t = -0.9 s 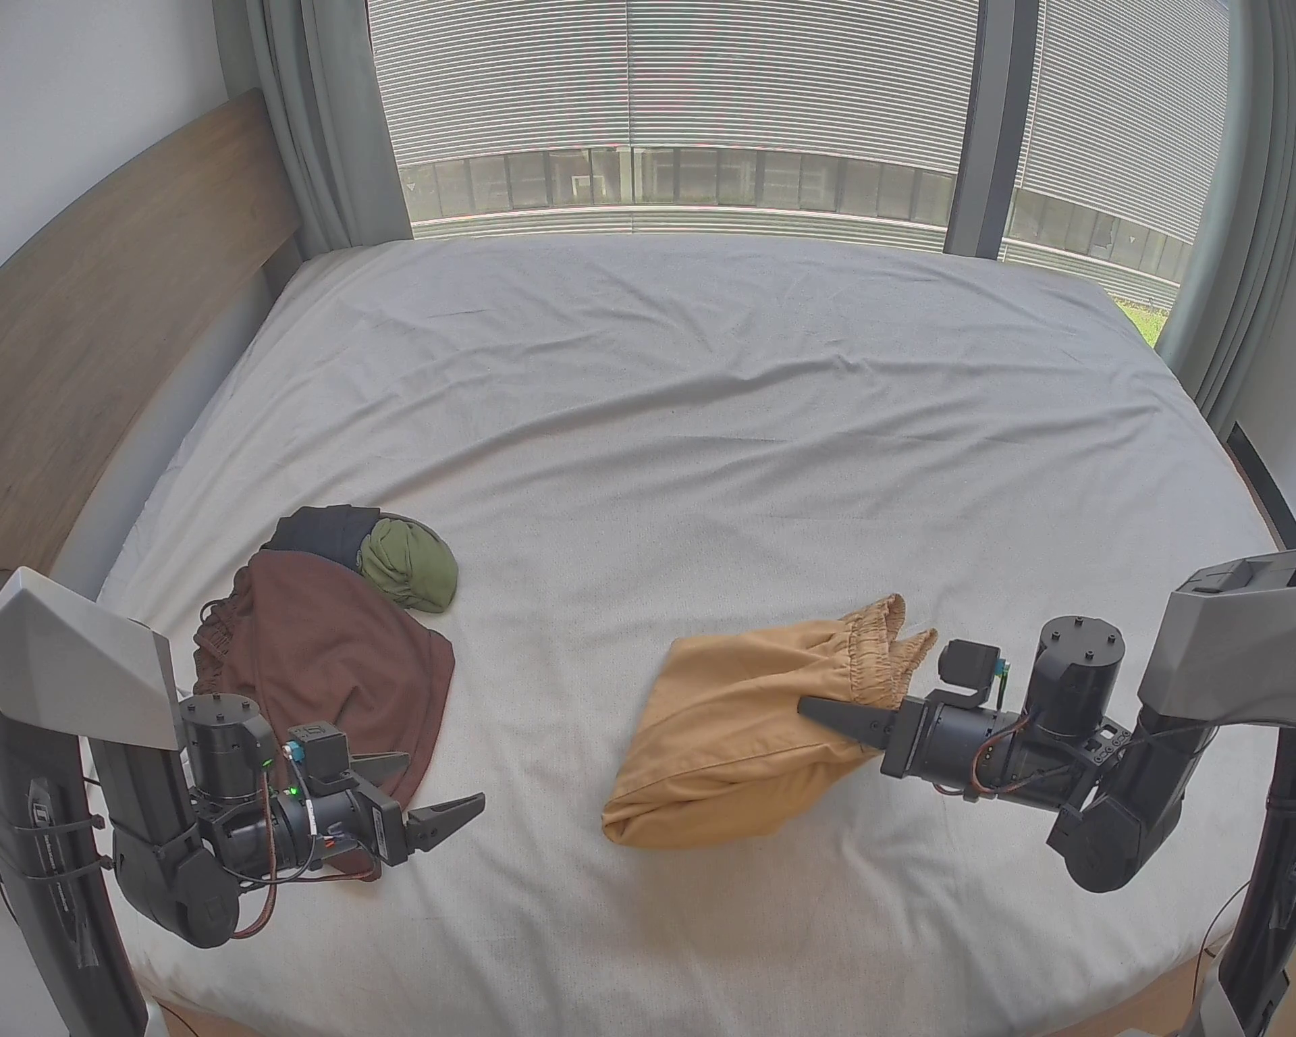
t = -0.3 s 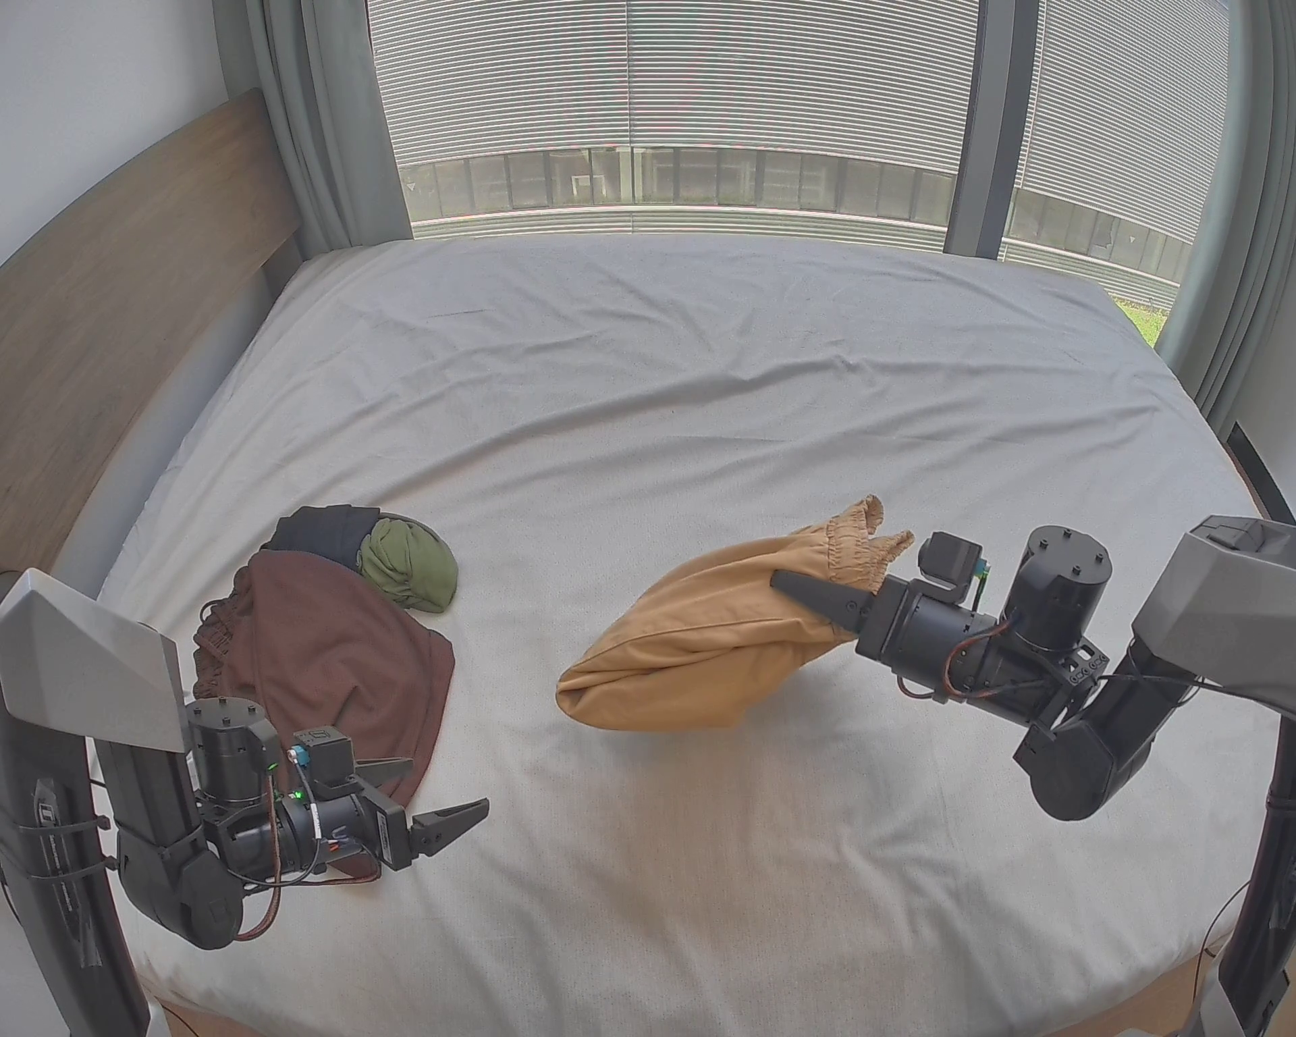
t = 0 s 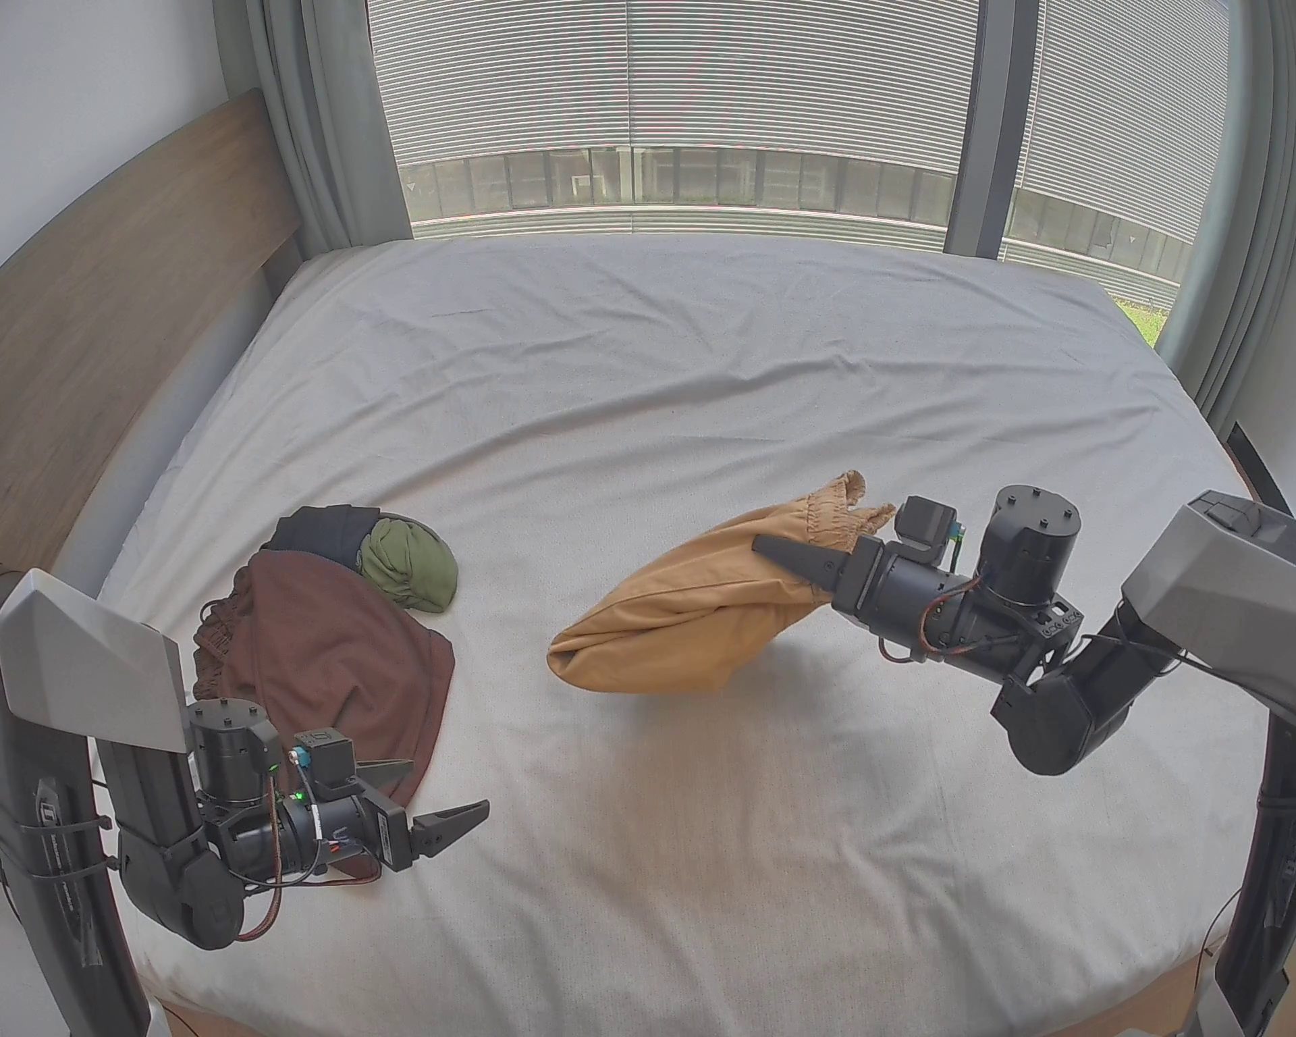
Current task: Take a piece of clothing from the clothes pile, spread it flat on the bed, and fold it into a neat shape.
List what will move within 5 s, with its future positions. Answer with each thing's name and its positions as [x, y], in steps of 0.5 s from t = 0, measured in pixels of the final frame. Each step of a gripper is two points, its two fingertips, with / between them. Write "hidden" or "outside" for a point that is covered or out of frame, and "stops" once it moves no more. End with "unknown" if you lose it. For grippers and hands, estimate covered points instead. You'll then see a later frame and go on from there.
tan folded shorts: [705, 595] [688, 555] [673, 520] [675, 532] [688, 574] [697, 600] stops
robot's left gripper: [413, 763]/[484, 804] [414, 765]/[485, 806] [412, 764]/[483, 805] [412, 765]/[482, 805] [412, 765]/[482, 805] [410, 763]/[481, 804] [406, 757]/[476, 796] [405, 753]/[475, 792] [402, 743]/[472, 782] [379, 669]/[450, 715] [329, 663]/[410, 753]
robot's right gripper: [760, 540]/[769, 546] [741, 497]/[750, 505] [719, 431]/[729, 439] [714, 547]/[726, 549] [745, 624]/[756, 625] [744, 621]/[795, 629] [794, 569]/[846, 581] [736, 587]/[795, 598] [738, 603]/[797, 614] [821, 572]/[889, 576] [966, 660]/[1030, 637]

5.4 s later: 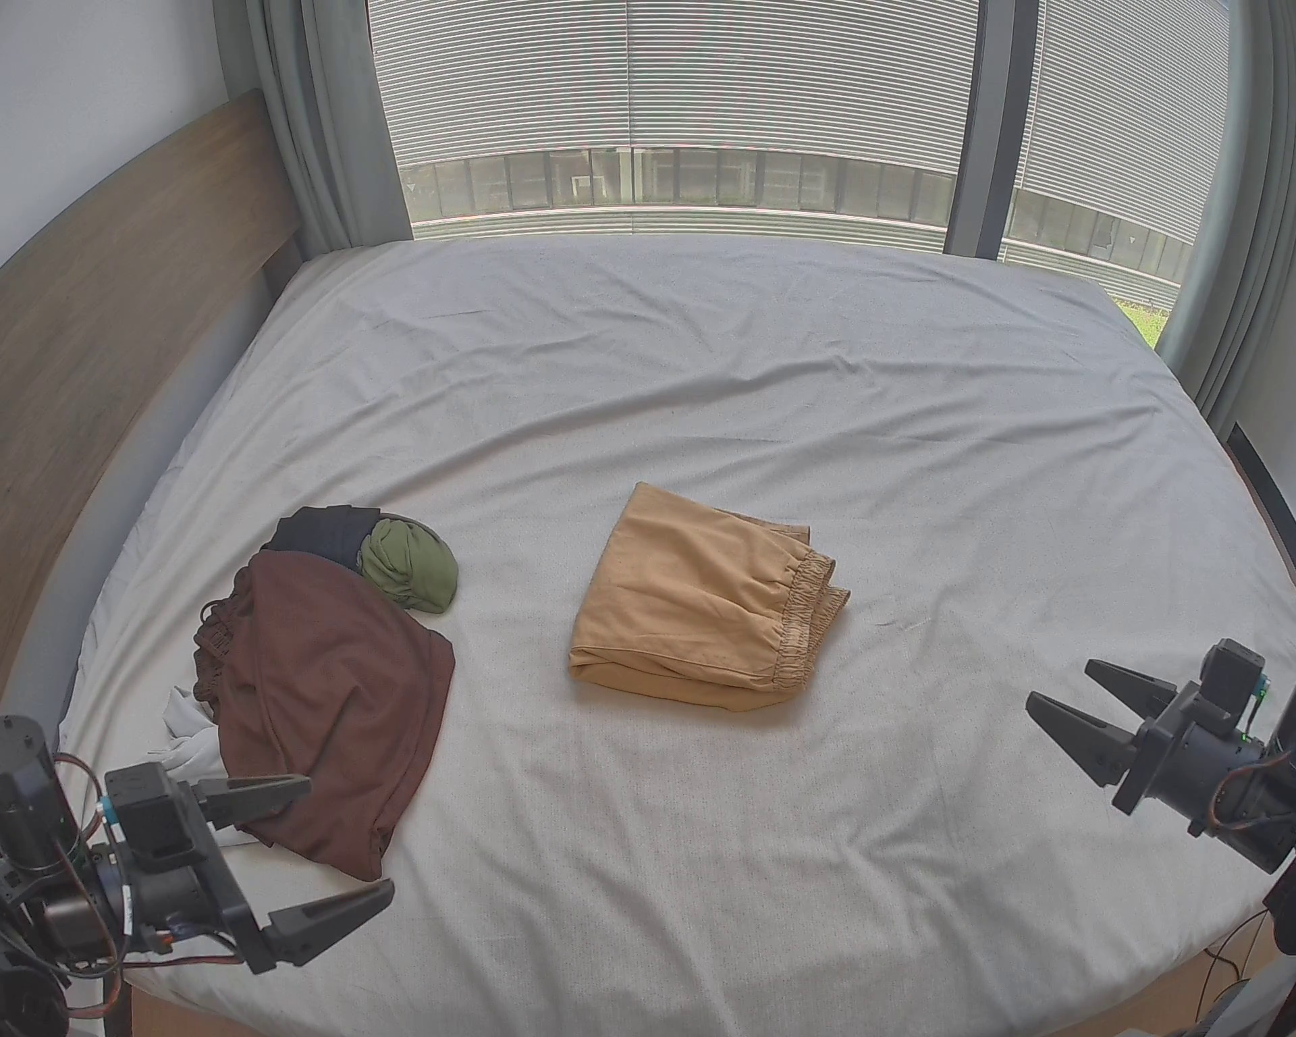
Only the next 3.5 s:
robot's left gripper: [310, 777]/[388, 877] [229, 831]/[311, 965] [168, 875]/[255, 1014] [111, 872]/[204, 998] [66, 859]/[166, 937] [59, 868]/[152, 922] stops
robot's right gripper: [1035, 690]/[1092, 659] [1159, 738]/[1200, 693] [1234, 849]/[1273, 783] [1241, 855]/[1294, 798] [1247, 840]/outside [1245, 841]/outside [1229, 858]/[1295, 815] [1224, 863]/[1291, 816]

